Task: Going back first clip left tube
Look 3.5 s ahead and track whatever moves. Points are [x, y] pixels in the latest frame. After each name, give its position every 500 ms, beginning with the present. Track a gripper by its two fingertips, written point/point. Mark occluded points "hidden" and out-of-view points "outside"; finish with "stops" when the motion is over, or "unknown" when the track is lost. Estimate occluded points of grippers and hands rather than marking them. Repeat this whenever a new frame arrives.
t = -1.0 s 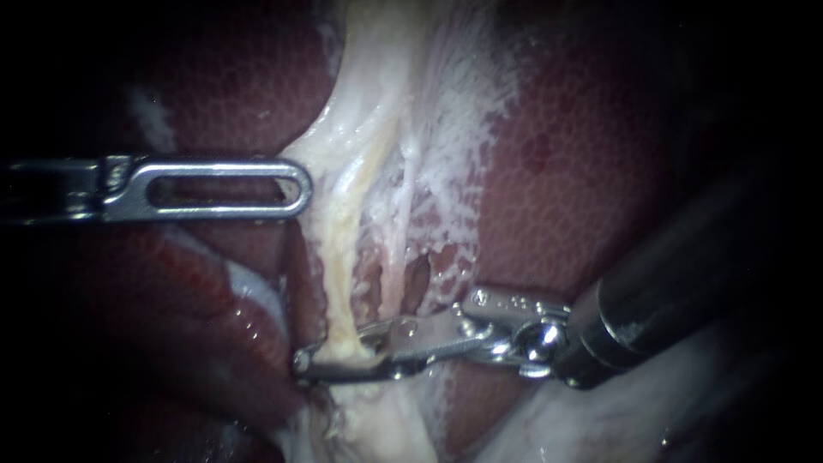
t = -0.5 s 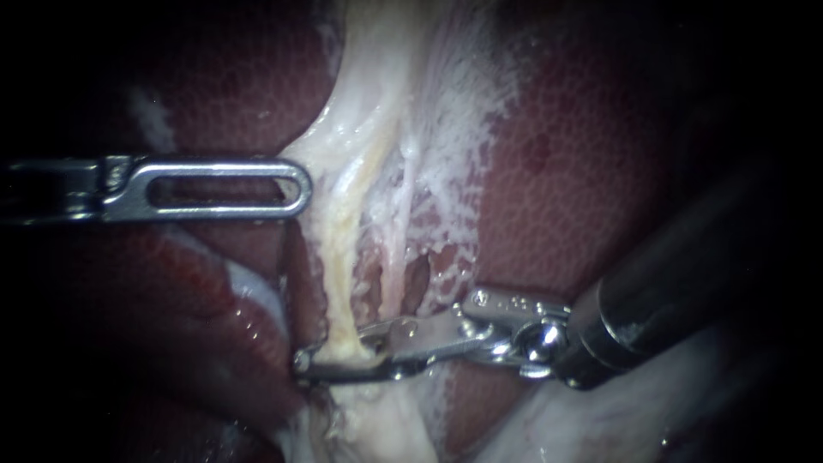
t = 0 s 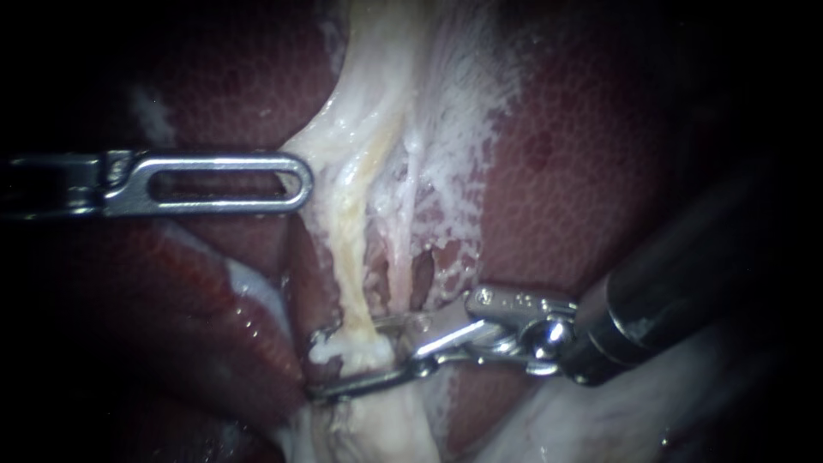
white surgical clip: [351, 347] [355, 346] [356, 347] [358, 349] [358, 349] [361, 350] [369, 352] [377, 352]
pale gallbladder neck with yellowish duct: [361, 152] [361, 152] [361, 152] [361, 152] [362, 152] [365, 155] [375, 162] [387, 170]
left gripper: [312, 180]/[309, 185] [314, 180]/[310, 185] [314, 180]/[310, 185] [314, 180]/[310, 185] [314, 181]/[310, 186] [318, 184]/[314, 189] [337, 197]/[330, 201] [363, 215]/[358, 216]
right gripper: [314, 338]/[310, 392] [318, 333]/[323, 405] [348, 312]/[354, 389] [391, 287]/[399, 370] [478, 249]/[492, 338] [519, 214]/[533, 305] stops

